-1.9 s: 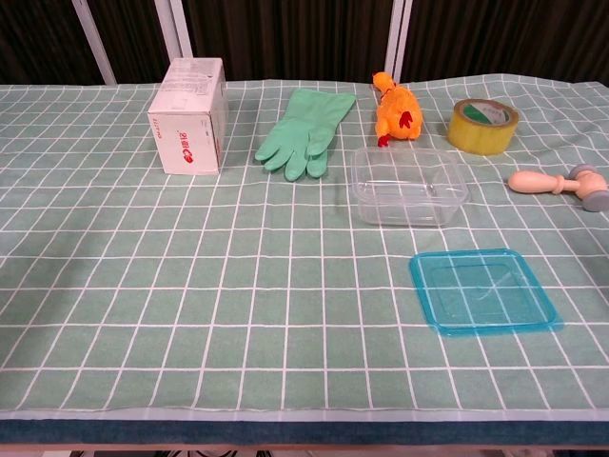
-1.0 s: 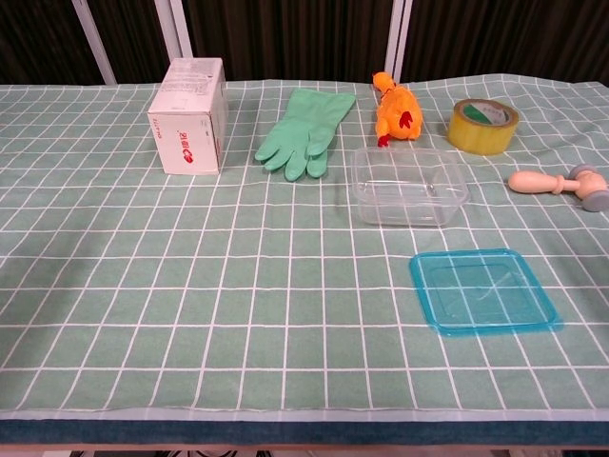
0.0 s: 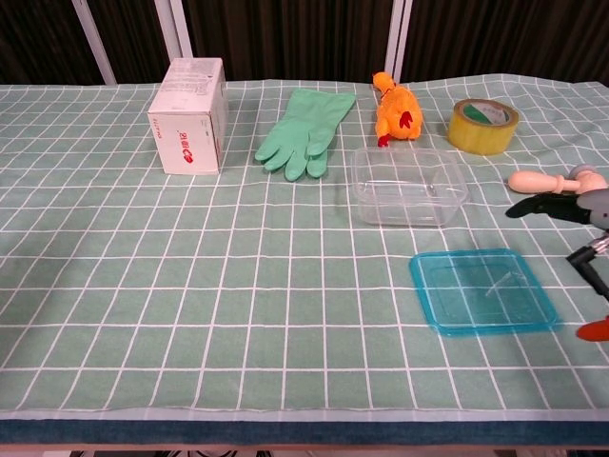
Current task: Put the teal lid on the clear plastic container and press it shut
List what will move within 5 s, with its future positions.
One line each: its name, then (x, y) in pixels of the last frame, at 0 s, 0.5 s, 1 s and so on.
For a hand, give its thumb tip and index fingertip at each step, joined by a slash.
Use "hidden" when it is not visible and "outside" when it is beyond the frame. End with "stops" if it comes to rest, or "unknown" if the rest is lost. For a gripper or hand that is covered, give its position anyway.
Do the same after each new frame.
teal plastic lid: (483, 290) (483, 290) (483, 290) (483, 290) (483, 290) (483, 290) (483, 290) (483, 290) (480, 288) (477, 284) (489, 269)
right robot hand: (579, 333)/(507, 214) (512, 328)/(453, 215) (503, 335)/(462, 237) (496, 336)/(461, 243) (493, 336)/(459, 246) (491, 338)/(456, 249) (489, 339)/(456, 249) (488, 339)/(454, 250) (484, 336)/(454, 248) (482, 332)/(453, 244) (495, 319)/(463, 225)

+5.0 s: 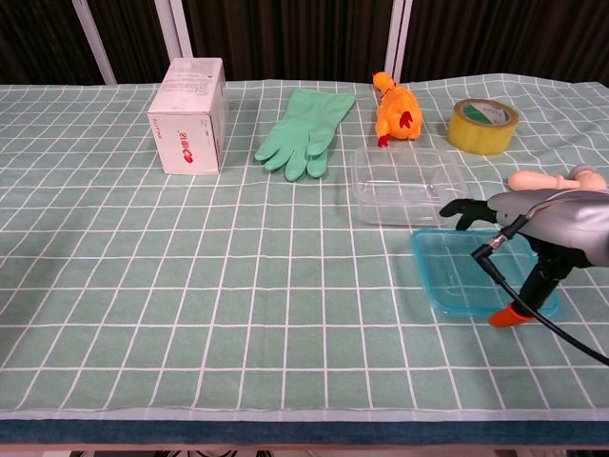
teal plastic lid: (485, 271) (546, 228) (546, 162) (485, 131) (449, 151) (427, 162) (418, 167) (415, 168) (414, 168) (410, 170) (408, 171)
right robot hand: (490, 322)/(460, 228) (560, 283)/(518, 183) (557, 206)/(525, 126) (486, 166)/(467, 103) (450, 182)/(432, 126) (428, 192)/(412, 138) (418, 198)/(405, 142) (414, 199)/(402, 143) (413, 199)/(402, 143) (409, 202)/(399, 145) (406, 203)/(397, 146)

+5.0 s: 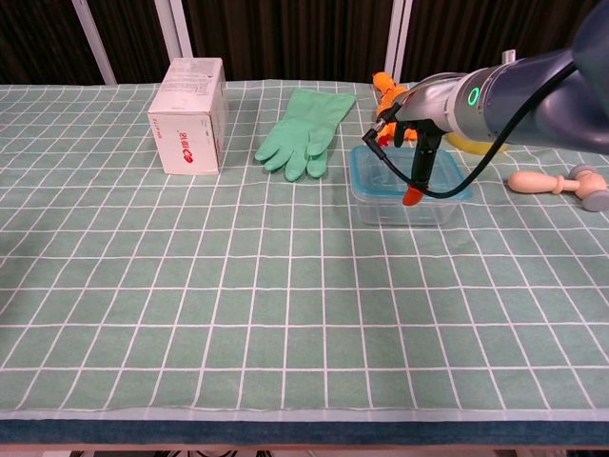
right robot hand: (405, 203)/(397, 146) (405, 203)/(397, 146) (413, 206)/(402, 146) (416, 206)/(401, 134) (434, 168)/(408, 106) (464, 144)/(447, 116) (467, 147)/(464, 138) (464, 162)/(465, 156) (450, 172)/(453, 168) (443, 182)/(446, 178) (446, 190)/(448, 186)

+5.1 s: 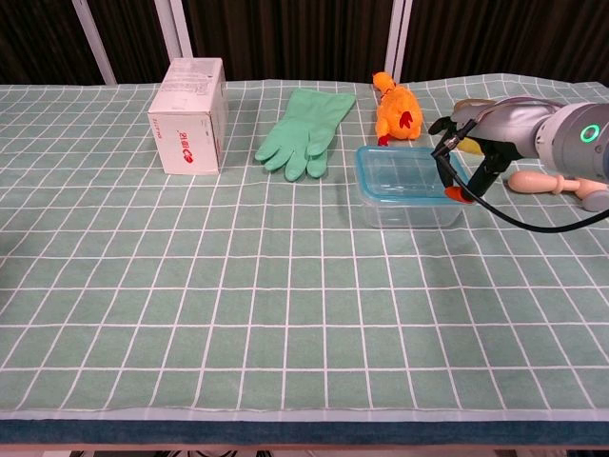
right robot hand: (446, 191)/(449, 188) (446, 196)/(449, 192) (438, 188)/(441, 184) (418, 169)/(420, 165) (377, 159)/(380, 155) (370, 181)/(373, 177) (368, 191)/(371, 188) (368, 185)/(371, 181) (384, 136)/(387, 130) (373, 135)/(376, 130) (368, 141)/(371, 137)

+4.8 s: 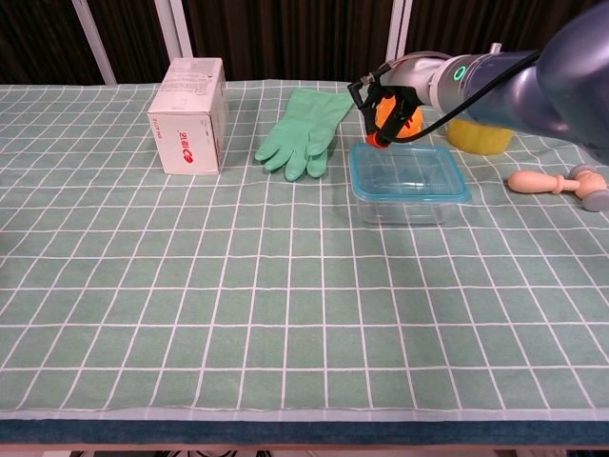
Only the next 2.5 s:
right robot hand: (367, 139)/(370, 135) (369, 144)/(372, 140) (367, 149)/(370, 145) (367, 154)/(370, 149) (367, 157)/(370, 153) (371, 148)/(374, 126)

